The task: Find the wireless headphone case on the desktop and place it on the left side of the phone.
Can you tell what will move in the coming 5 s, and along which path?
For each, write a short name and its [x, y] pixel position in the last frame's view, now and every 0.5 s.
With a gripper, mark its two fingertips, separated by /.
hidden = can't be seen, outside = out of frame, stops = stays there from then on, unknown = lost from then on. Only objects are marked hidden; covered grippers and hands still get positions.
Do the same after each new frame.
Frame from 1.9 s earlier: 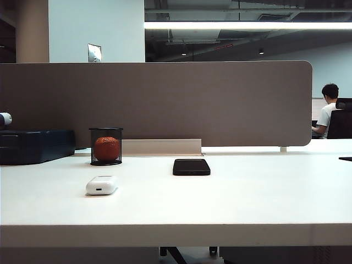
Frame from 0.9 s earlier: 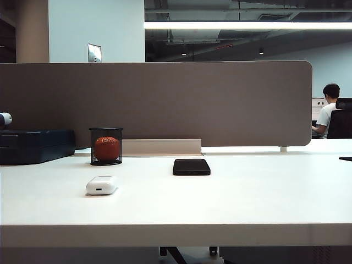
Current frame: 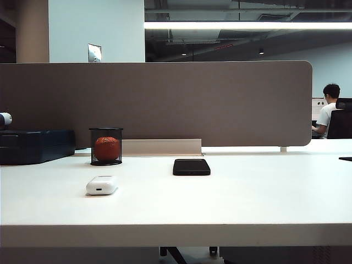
robot's right gripper: outside outside outside outside outside outside outside outside [149, 4]/[171, 25] [113, 57]/[161, 79] [82, 111]/[135, 129]

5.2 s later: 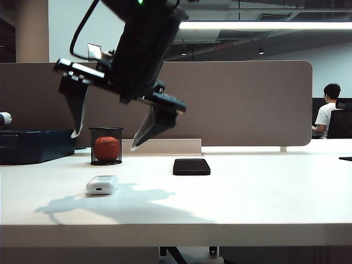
white wireless earbud case: [102, 185] [102, 185] [102, 185] [102, 185] [101, 185] [98, 185] [103, 185] [116, 175] [133, 147] [156, 124] [160, 115]
robot's right gripper: [80, 130]/[133, 144] [74, 157]/[126, 169] [75, 172]/[126, 182] [66, 178]/[118, 187] [66, 181]/[118, 189] [79, 188]/[113, 192] [85, 188]/[111, 191] [107, 182]/[132, 185] [119, 144]/[140, 147] [149, 117]/[167, 121] [154, 106]/[171, 110]

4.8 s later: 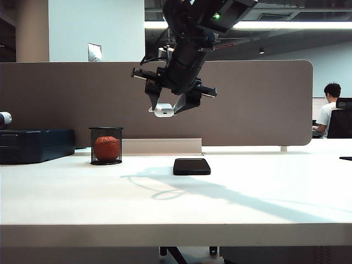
white wireless earbud case: [164, 111] [153, 123] [155, 142] [158, 158] [156, 164] [152, 164] stops
robot's right gripper: [155, 108]/[172, 112] [145, 122]/[161, 126] [143, 142]/[158, 145] [149, 161]/[164, 164] [147, 163]/[168, 166] [143, 137]/[166, 143] [146, 110]/[162, 113] [179, 65]/[180, 66] [225, 1]/[225, 1] outside outside

